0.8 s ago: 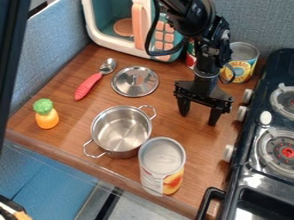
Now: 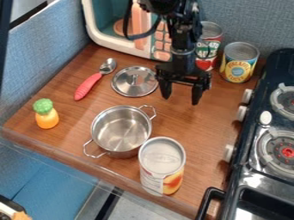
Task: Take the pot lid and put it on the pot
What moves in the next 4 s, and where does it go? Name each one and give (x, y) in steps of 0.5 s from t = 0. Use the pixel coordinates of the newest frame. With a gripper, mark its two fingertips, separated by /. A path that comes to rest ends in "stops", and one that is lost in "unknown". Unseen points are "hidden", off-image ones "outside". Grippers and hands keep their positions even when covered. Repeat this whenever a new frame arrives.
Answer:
silver pot lid: (135, 81) (135, 81) (135, 81) (134, 82) (133, 82) (133, 69) (135, 96) (136, 117) (133, 124)
black robot gripper: (166, 98)/(195, 104) (147, 89)/(174, 95) (127, 80)/(154, 86) (124, 79)/(141, 82) (128, 82)/(137, 82) (127, 68)/(135, 69) (130, 93)/(138, 94) (131, 114)/(140, 115) (127, 120)/(136, 121)

